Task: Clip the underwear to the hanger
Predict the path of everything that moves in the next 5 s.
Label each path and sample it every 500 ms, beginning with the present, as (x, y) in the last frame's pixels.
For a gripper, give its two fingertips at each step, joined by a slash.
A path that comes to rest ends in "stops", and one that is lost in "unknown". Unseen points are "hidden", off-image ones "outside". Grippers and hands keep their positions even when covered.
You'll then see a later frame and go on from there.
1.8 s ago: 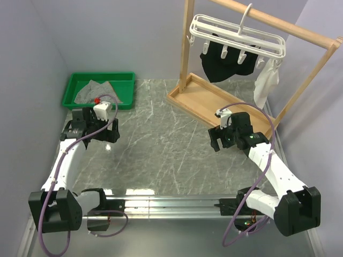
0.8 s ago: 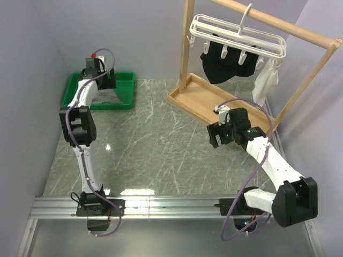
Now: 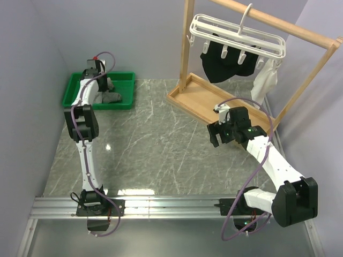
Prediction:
grey striped underwear: (100, 92) (107, 75) (137, 112) (162, 146) (162, 144) (162, 142) (162, 142) (162, 142) (159, 136) (151, 132) (153, 124)
robot's left gripper: (104, 90)/(104, 90) (97, 56)/(97, 56) (147, 134)/(147, 134) (154, 126)/(157, 131) (133, 132)/(140, 139) (132, 134)/(138, 142) (140, 134)/(139, 144) (144, 139)/(143, 143) (147, 112)/(147, 112) (146, 104)/(146, 104) (148, 95)/(148, 95)
robot's right gripper: (211, 140)/(225, 133) (208, 133)/(221, 125) (206, 135)/(218, 127) (205, 138)/(215, 132) (193, 137)/(200, 132) (182, 141)/(189, 135) (182, 149)/(190, 143) (183, 147)/(191, 141) (187, 140)/(195, 135) (185, 132)/(193, 125) (176, 142)/(182, 136)

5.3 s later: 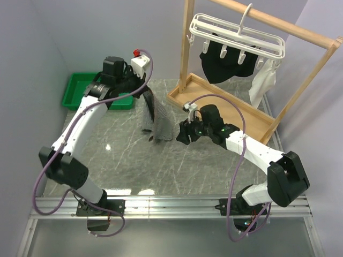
grey striped underwear: (156, 118) (155, 119) (151, 115) (150, 115) (153, 113) (161, 109) (166, 122) (158, 112) (153, 162) (159, 172) (160, 173)
robot's left gripper: (148, 89)/(148, 89) (144, 99)/(144, 99) (136, 92)/(136, 92) (137, 93)/(137, 93) (129, 90)/(129, 90) (128, 85)/(128, 85) (130, 97)/(130, 97) (130, 102)/(130, 102) (172, 171)/(171, 174) (176, 126)/(178, 135) (166, 134)/(166, 142)
robot's right gripper: (177, 138)/(183, 133) (171, 138)/(179, 132) (160, 141)/(167, 136) (154, 137)/(161, 133) (169, 126)/(169, 126) (200, 102)/(200, 102) (207, 108)/(207, 108) (192, 104)/(192, 104) (186, 121)/(192, 113) (205, 136)/(210, 132) (192, 158)/(194, 154)

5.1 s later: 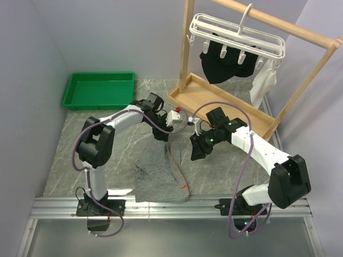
grey striped underwear: (160, 173) (160, 173) (160, 172) (159, 165) (157, 155) (156, 153) (156, 153) (156, 152) (157, 149) (168, 126) (171, 125)
robot's left gripper: (167, 134)/(168, 141) (170, 143)/(170, 145) (170, 143)/(170, 143) (165, 129)/(165, 129) (148, 121)/(151, 121) (144, 115)/(147, 121) (147, 116)/(148, 123) (153, 120)/(152, 128) (153, 120)/(153, 120) (143, 96)/(143, 96) (141, 111)/(141, 111)
robot's right gripper: (191, 159)/(194, 156) (193, 162)/(197, 158) (190, 148)/(196, 143) (198, 134)/(206, 128) (187, 146)/(192, 142) (184, 148)/(189, 143) (184, 148)/(188, 145) (186, 152)/(188, 151) (189, 146)/(189, 146) (200, 115)/(200, 115) (207, 118)/(207, 118)

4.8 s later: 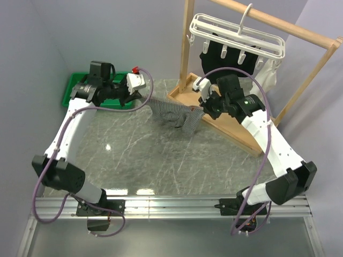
grey striped underwear: (175, 114) (167, 139) (162, 154) (162, 154) (162, 154) (162, 152) (163, 136) (163, 120) (165, 132) (169, 147) (170, 148)
robot's left gripper: (141, 97)/(141, 97) (140, 130)/(140, 130) (130, 140)/(130, 140) (133, 138)/(134, 139) (133, 135)/(136, 137) (124, 134)/(130, 135) (134, 138)/(136, 138) (128, 104)/(128, 104) (127, 117)/(127, 117) (132, 120)/(139, 123) (132, 123)/(139, 124)
robot's right gripper: (205, 111)/(205, 111) (200, 125)/(200, 125) (178, 146)/(183, 140) (183, 138)/(191, 136) (179, 141)/(180, 141) (184, 135)/(184, 135) (184, 135)/(184, 135) (196, 113)/(196, 113) (208, 121)/(208, 121) (197, 127)/(201, 124) (193, 133)/(199, 129)

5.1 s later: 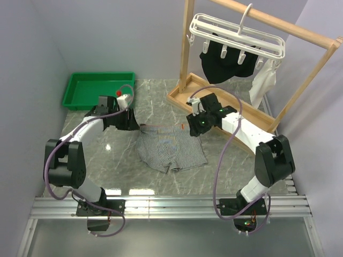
robot's left gripper: (133, 127)/(139, 128) (138, 141)/(139, 141) (132, 143)/(134, 144) (136, 131)/(137, 131) (145, 123)/(145, 123) (133, 103)/(144, 106) (123, 66)/(137, 73) (178, 62)/(190, 75) (196, 49)/(207, 58) (208, 44)/(213, 47) (210, 46)/(212, 48)
robot's right gripper: (191, 135)/(197, 131) (190, 141)/(195, 139) (198, 151)/(202, 148) (189, 143)/(192, 140) (191, 147)/(193, 146) (195, 141)/(199, 139) (200, 110)/(212, 103) (216, 74)/(233, 71) (214, 65)/(229, 64) (213, 52)/(227, 50) (207, 46)/(217, 46)

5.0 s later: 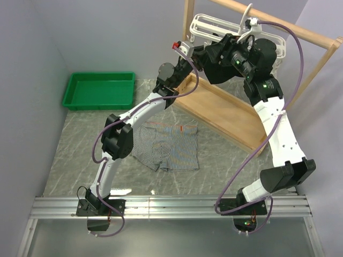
robot's left gripper: (210, 46)/(212, 47) (212, 47)/(214, 48) (214, 50)/(216, 52) (211, 50)/(216, 55) (179, 59)/(188, 65) (135, 116)/(152, 115) (134, 127)/(150, 127) (146, 125)/(160, 126) (145, 120)/(160, 123) (142, 124)/(157, 127) (148, 122)/(162, 126)
robot's right gripper: (207, 47)/(218, 47) (206, 44)/(216, 45) (205, 46)/(213, 46) (210, 45)/(210, 45) stops

